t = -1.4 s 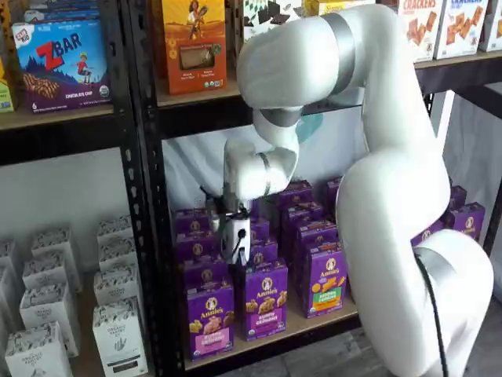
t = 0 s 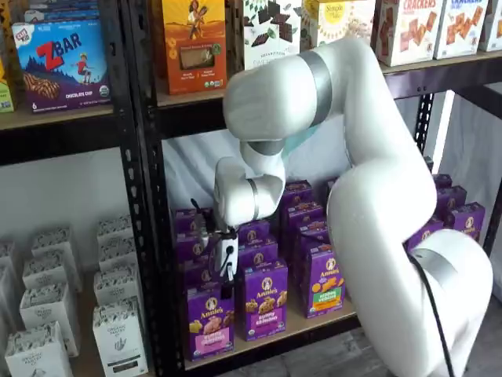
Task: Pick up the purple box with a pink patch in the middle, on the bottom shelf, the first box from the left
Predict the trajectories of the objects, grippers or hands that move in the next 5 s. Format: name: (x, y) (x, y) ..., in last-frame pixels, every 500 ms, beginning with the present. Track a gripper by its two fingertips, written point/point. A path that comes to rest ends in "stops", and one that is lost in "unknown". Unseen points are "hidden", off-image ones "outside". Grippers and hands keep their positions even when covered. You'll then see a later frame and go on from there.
robot gripper: (226, 298)/(223, 286) (229, 305)/(223, 289) (230, 309)/(223, 292) (228, 311)/(221, 294) (225, 311)/(219, 295) (222, 313)/(217, 298) (220, 315)/(216, 303) (220, 315)/(217, 306) (221, 314)/(218, 305) (224, 313)/(221, 304) (226, 313)/(223, 304)

